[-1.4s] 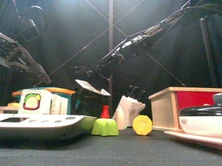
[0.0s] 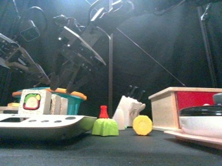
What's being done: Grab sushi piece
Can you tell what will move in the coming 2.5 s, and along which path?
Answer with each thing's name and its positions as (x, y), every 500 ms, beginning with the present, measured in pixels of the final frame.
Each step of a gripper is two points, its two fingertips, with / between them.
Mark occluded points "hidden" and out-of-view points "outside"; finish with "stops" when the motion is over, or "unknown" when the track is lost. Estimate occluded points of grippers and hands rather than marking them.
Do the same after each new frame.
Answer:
right gripper: (53, 90)/(68, 93) (51, 90)/(67, 94) (51, 95)/(67, 99) (52, 98)/(68, 102) (55, 100)/(69, 105) (58, 106)/(70, 110)

